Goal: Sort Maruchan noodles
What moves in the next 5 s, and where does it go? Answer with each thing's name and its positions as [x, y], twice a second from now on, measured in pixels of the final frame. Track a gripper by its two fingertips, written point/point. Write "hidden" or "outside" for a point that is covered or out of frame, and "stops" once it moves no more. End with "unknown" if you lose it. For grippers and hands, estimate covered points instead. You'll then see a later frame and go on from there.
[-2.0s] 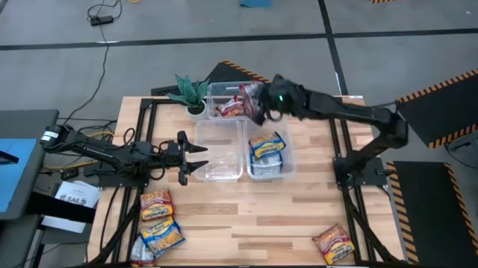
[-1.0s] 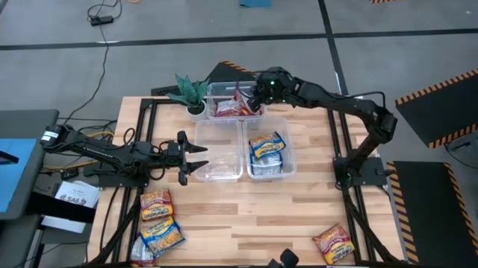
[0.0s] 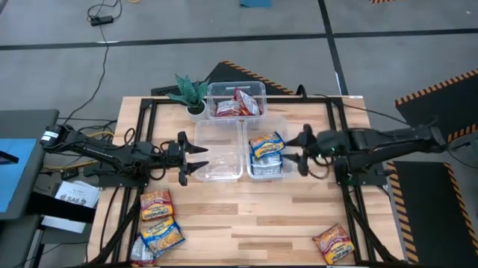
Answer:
red Maruchan noodle packet: [156, 205] [156, 205] [156, 205] [156, 205] [156, 206] [160, 204] [165, 200] [170, 197] [171, 197] stops
robot's left gripper: [208, 150]/[209, 161] [208, 150]/[209, 162] [209, 158]/[208, 169] [181, 184]/[183, 194] [158, 186]/[165, 194] [161, 191]/[165, 196] [164, 184]/[164, 184] [176, 177]/[176, 178] [174, 193]/[174, 193] [175, 191]/[177, 196] [175, 184]/[180, 197]

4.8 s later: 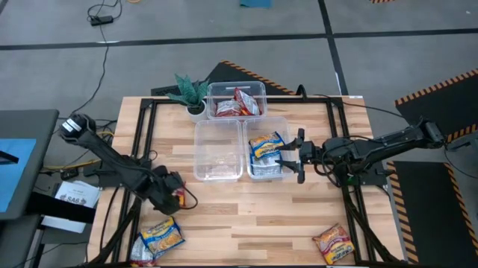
red Maruchan noodle packet: [172, 197] [172, 190] [173, 183] [173, 176] [207, 158] [225, 152] [223, 161] [220, 167] stops
robot's left gripper: [176, 186]/[180, 197] [174, 185]/[180, 195] [177, 190]/[177, 190] [174, 172]/[174, 172] [203, 148]/[203, 148] [226, 144]/[226, 144] [226, 139]/[228, 147] [220, 154]/[221, 165] [216, 153]/[218, 165] [208, 154]/[208, 166] [208, 155]/[207, 167]
robot's right gripper: [275, 161]/[275, 148] [275, 161]/[275, 149] [275, 161]/[275, 149] [275, 161]/[275, 149] [275, 161]/[275, 149] [275, 162]/[275, 149] [275, 162]/[275, 149] [275, 162]/[276, 149] [285, 182]/[284, 171] [331, 233]/[337, 224] [336, 250]/[343, 241]

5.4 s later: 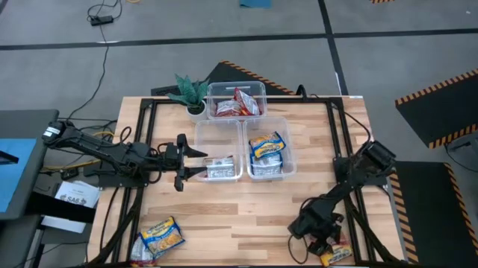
red Maruchan noodle packet: [332, 248] [293, 228] [279, 216] hidden hidden hidden [223, 176] [212, 146] [216, 154] [220, 159] [220, 159]
robot's left gripper: [208, 155]/[207, 167] [208, 154]/[208, 166] [208, 154]/[208, 166] [208, 154]/[208, 166] [208, 154]/[208, 166] [203, 149]/[204, 161] [201, 151]/[201, 163] [193, 153]/[193, 166] [193, 150]/[193, 163] [195, 153]/[195, 165] [208, 175]/[206, 187]
robot's right gripper: [329, 250]/[336, 240] [296, 232]/[300, 222] [281, 219]/[284, 208] [279, 219]/[281, 207] [279, 214]/[279, 210] [265, 217]/[265, 217] [222, 173]/[222, 173] [218, 141]/[218, 140] [217, 149]/[220, 138] [253, 157]/[256, 143] [273, 158]/[278, 146]

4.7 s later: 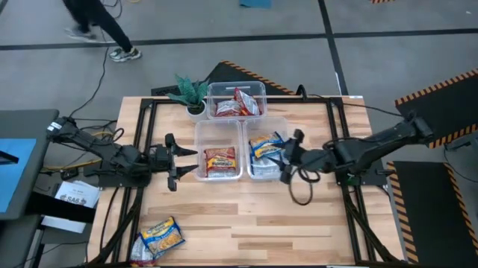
blue Maruchan noodle packet: [162, 236] [162, 236] [162, 236] [165, 235] [168, 233] [176, 230] [203, 198] [232, 166] [256, 151] [264, 158] [265, 161]
robot's left gripper: [197, 152]/[199, 164] [199, 192]/[198, 203] [158, 238]/[163, 249] [151, 236]/[158, 245] [156, 232]/[162, 241] [169, 237]/[169, 237] [194, 208]/[194, 208] [238, 144]/[238, 144] [258, 133]/[258, 134] [240, 134]/[241, 145] [182, 205]/[185, 217]

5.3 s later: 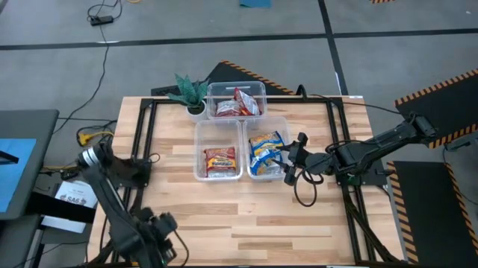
red and silver noodle packet: [147, 247] [146, 248] [146, 248] [145, 244] hidden [184, 196] [207, 160] [217, 145] [217, 140] [220, 140] [216, 141]
robot's left gripper: [163, 229]/[169, 239] [153, 246]/[157, 257] [142, 243]/[147, 253] [145, 240]/[148, 247] [155, 235]/[155, 235] [173, 213]/[173, 213] [200, 160]/[200, 160] [213, 147]/[213, 147] [212, 142]/[212, 142] [215, 143]/[215, 143] [216, 135]/[219, 143]

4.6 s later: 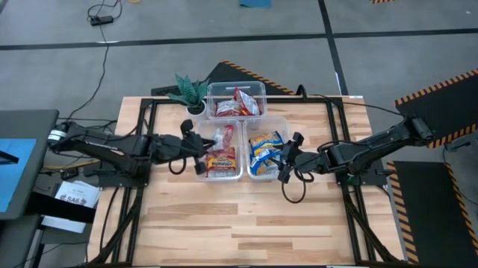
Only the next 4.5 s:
robot's left gripper: [216, 142]/[216, 142] [214, 134]/[217, 143] [207, 146]/[209, 156] [193, 145]/[195, 152] [190, 152]/[190, 152] stops
robot's right gripper: [269, 158]/[273, 147] [269, 158]/[273, 147] [269, 158]/[273, 147] [268, 158]/[273, 147] [271, 157]/[276, 146] [294, 150]/[300, 139] [304, 146]/[306, 142] [302, 155]/[302, 155] [300, 151]/[300, 151] [297, 150]/[297, 150]

